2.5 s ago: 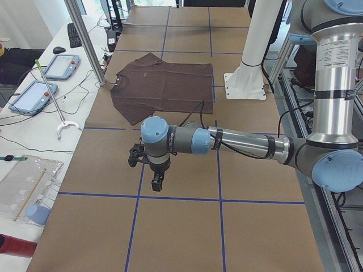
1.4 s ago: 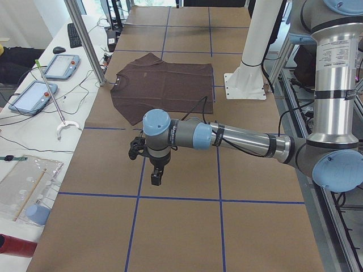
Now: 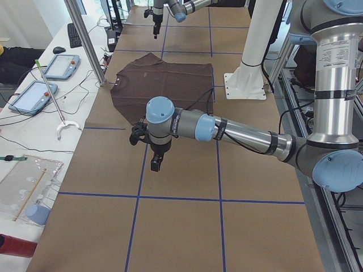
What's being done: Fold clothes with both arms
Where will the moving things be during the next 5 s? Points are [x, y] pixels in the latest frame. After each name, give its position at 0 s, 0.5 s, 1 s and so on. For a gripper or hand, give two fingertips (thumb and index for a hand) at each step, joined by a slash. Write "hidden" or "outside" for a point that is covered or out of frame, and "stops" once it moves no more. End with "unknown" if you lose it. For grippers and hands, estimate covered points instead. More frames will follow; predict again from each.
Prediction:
hand on the left: outside outside [10, 42]/[13, 48] [13, 46]/[15, 51] [12, 48]/[15, 52] [7, 45]/[9, 49] [3, 42]/[3, 47] [2, 43]/[3, 48] [2, 43]/[3, 48] [3, 42]/[4, 47] [4, 41]/[5, 46]
robot's left gripper: [157, 169]/[164, 150] [158, 168]/[165, 150] [160, 168]/[166, 149] [160, 168]/[167, 150] [160, 167]/[167, 149] [159, 165]/[167, 147] [160, 164]/[167, 146] [162, 163]/[170, 145] [164, 158]/[171, 140] [162, 140]/[169, 122] [155, 124]/[158, 108]
robot's right gripper: [156, 39]/[158, 35] [149, 50]/[153, 45] [149, 54]/[153, 50] [149, 55]/[153, 51] [149, 56]/[152, 52] [150, 54]/[150, 54] [148, 57]/[148, 57] [144, 63]/[144, 63] [142, 65]/[142, 65] [140, 66]/[144, 63] [142, 59]/[148, 55]

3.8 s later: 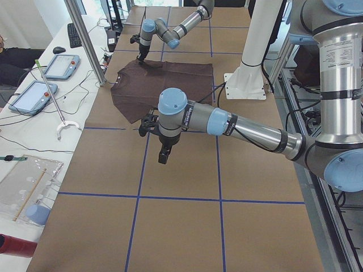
robot's left gripper: [163, 162]/[171, 144] [164, 148]/[171, 130] [158, 131]/[162, 114] [154, 115]/[155, 100] [152, 111]/[153, 97] [141, 116]/[142, 105] [137, 123]/[138, 113] [135, 122]/[136, 113] [134, 123]/[135, 115] [132, 121]/[132, 119] [129, 114]/[129, 113]
robot's right gripper: [142, 64]/[142, 64] [141, 67]/[143, 65] [140, 63]/[145, 58] [147, 53]/[152, 50] [152, 42]/[157, 39] [152, 35]/[156, 32] stops

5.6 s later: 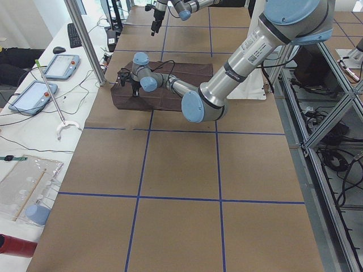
robot's left gripper: [134, 97]/[134, 96] [134, 98]/[134, 98] [133, 97]/[133, 97] [134, 98]/[133, 93] [147, 96]/[147, 88] [169, 90]/[168, 80] [179, 91]/[179, 81] stops
robot's right gripper: [153, 36]/[157, 33] [153, 37]/[157, 34] [153, 37]/[157, 34] [154, 37]/[158, 35] [161, 43]/[165, 41] [187, 58]/[192, 54] [203, 64]/[208, 60] [208, 66]/[212, 61] [210, 66]/[214, 62] [211, 65]/[212, 64] [212, 65]/[213, 64]

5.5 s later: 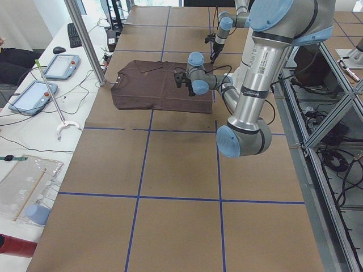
dark brown T-shirt: [162, 87] [162, 87] [162, 87] [162, 87] [163, 86] [165, 86] [168, 85] [168, 85] [161, 85] [155, 86] [153, 86]
hand on the right: outside outside outside [35, 48]/[37, 52] [32, 48]/[34, 52] [31, 48]/[31, 52] [29, 48]/[29, 53] [28, 48]/[26, 53] stops
robot's left gripper: [193, 98]/[190, 89] [205, 110]/[201, 102] [210, 114]/[206, 106] [211, 114]/[208, 108] [210, 113]/[209, 111] [213, 106]/[213, 106] [223, 93]/[223, 93] [210, 89]/[210, 89] [177, 90]/[177, 90] [155, 94]/[155, 94] [143, 96]/[143, 96]
robot's right gripper: [212, 63]/[212, 63] [210, 62]/[210, 62] [210, 62]/[210, 62] [210, 62]/[210, 62] [210, 62]/[210, 61] [211, 60]/[211, 60] [219, 54]/[219, 54] [204, 49]/[204, 49] [180, 51]/[180, 51] [158, 49]/[158, 49] [147, 53]/[147, 53]

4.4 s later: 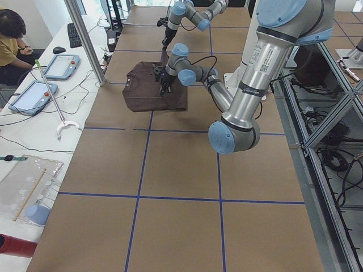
robot's left gripper: [160, 94]/[160, 93] [146, 95]/[146, 95] [138, 100]/[138, 100] [137, 103]/[137, 103] [137, 104]/[136, 104] [137, 102]/[136, 99] [137, 101]/[136, 97] [137, 102]/[136, 99] stops
robot's right gripper: [163, 49]/[164, 49] [149, 51]/[149, 51] [143, 56]/[143, 56] [142, 56]/[142, 56] [141, 58]/[143, 57] [147, 59]/[150, 57] [159, 58]/[162, 55] [170, 61]/[174, 58] [173, 63]/[177, 60] [175, 63]/[175, 62] [180, 58]/[180, 58]

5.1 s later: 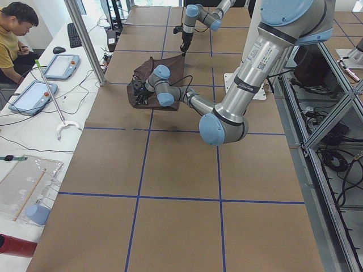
dark brown T-shirt: [158, 83] [170, 80] [183, 77] [186, 76] [186, 76] [186, 76] [186, 76] [186, 76] [186, 76] [184, 76] [178, 80]
hand on the left: outside outside outside outside outside [34, 54]/[38, 57] [35, 55]/[39, 57] [37, 55]/[40, 57] [37, 52]/[41, 54] [35, 48]/[39, 51] [29, 49]/[33, 53]
hand on the right: [24, 48]/[22, 53] [25, 49]/[22, 53] [25, 49]/[22, 54] [27, 50]/[26, 54] [30, 50]/[31, 54] [33, 50]/[37, 55] [35, 50]/[39, 55] [36, 49]/[40, 54] [37, 47]/[41, 52] [36, 44]/[40, 50] [30, 45]/[33, 51]
robot's left gripper: [138, 105]/[137, 101] [139, 100]/[138, 96] [147, 94]/[146, 90] [171, 92]/[169, 87] [184, 99]/[180, 94] [185, 102]/[182, 96] [185, 105]/[182, 99] [185, 105]/[182, 100] [184, 102]/[184, 102] [182, 98]/[182, 98] [159, 95]/[159, 95]
robot's right gripper: [182, 57]/[182, 57] [211, 54]/[211, 53] [216, 54]/[217, 53] [196, 48]/[201, 46] [188, 47]/[194, 46] stops

